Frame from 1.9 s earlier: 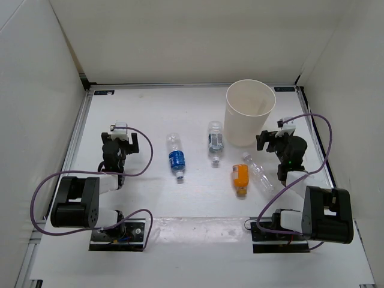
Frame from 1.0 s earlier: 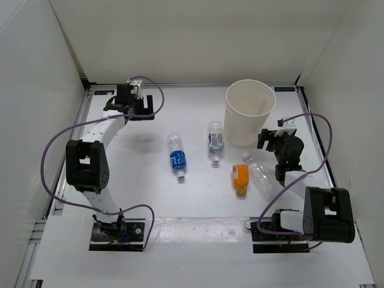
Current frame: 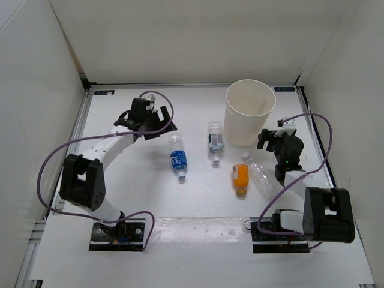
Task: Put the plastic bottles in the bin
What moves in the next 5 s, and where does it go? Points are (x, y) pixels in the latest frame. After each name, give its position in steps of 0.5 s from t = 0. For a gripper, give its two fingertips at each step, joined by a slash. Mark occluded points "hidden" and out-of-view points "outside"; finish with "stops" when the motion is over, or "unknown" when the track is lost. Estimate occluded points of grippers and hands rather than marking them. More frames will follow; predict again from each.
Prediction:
blue-label plastic bottle: (178, 156) (176, 157) (174, 158) (179, 131) (218, 70) (245, 73) (245, 102) (245, 107) stops
robot's left gripper: (160, 135)/(176, 129) (163, 148)/(179, 142) (167, 148)/(182, 143) (174, 124)/(185, 121) (210, 31)/(224, 34) (249, 56)/(261, 63) (235, 64)/(253, 78) (188, 94)/(207, 98) (183, 125)/(200, 124) (195, 133)/(211, 132) (205, 133)/(222, 134)

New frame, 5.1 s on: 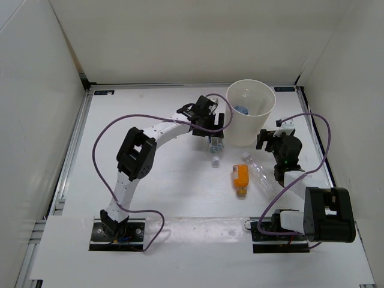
blue-label plastic bottle: (242, 107) (248, 105) (253, 107) (254, 108) (254, 108) (252, 108) stops
clear bottle with grey label: (216, 142) (214, 142) (207, 134) (213, 85) (258, 73) (251, 103) (246, 105) stops
orange bottle: (241, 179) (241, 179) (241, 179) (241, 179) (241, 179) (241, 179) (241, 179) (241, 179) (241, 179) (240, 180) (235, 169)
robot's left gripper: (205, 136)/(222, 137) (208, 138)/(224, 139) (204, 135)/(214, 136) (207, 74)/(219, 76) (254, 70)/(266, 75) (246, 70)/(266, 80) (220, 120)/(242, 125) (217, 174)/(235, 177) (228, 171)/(247, 174) (234, 173)/(252, 176) (225, 175)/(238, 177)

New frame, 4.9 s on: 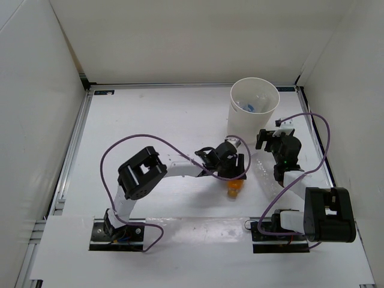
orange bottle: (235, 182) (233, 106) (250, 88) (260, 103) (261, 108) stops
clear unlabelled bottle: (264, 174) (264, 174) (261, 176) (257, 177) (256, 176) (259, 176) (257, 176) (257, 176) (253, 174) (251, 173) (267, 136)
robot's left gripper: (232, 175)/(245, 177) (226, 107)/(241, 112) (248, 70)/(262, 77) (243, 77)/(261, 87) (147, 120)/(169, 126) (117, 148)/(141, 150) (112, 154)/(136, 155) (106, 154)/(130, 154) stops
robot's right gripper: (258, 135)/(276, 134) (258, 135)/(276, 134) (258, 135)/(277, 134) (258, 135)/(277, 134) (257, 138)/(276, 139) (280, 136)/(298, 146) (272, 156)/(290, 167) (248, 166)/(265, 175) (247, 169)/(258, 174) (247, 168)/(257, 173) (237, 166)/(248, 166)

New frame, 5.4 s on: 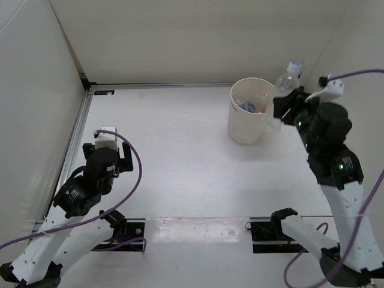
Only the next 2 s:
clear unlabelled bottle: (283, 98) (278, 72) (264, 69) (253, 89) (250, 98)
robot's right gripper: (274, 98)/(287, 101) (264, 69)/(274, 73) (257, 68)/(267, 72) (255, 73)/(275, 79) (271, 102)/(294, 110)

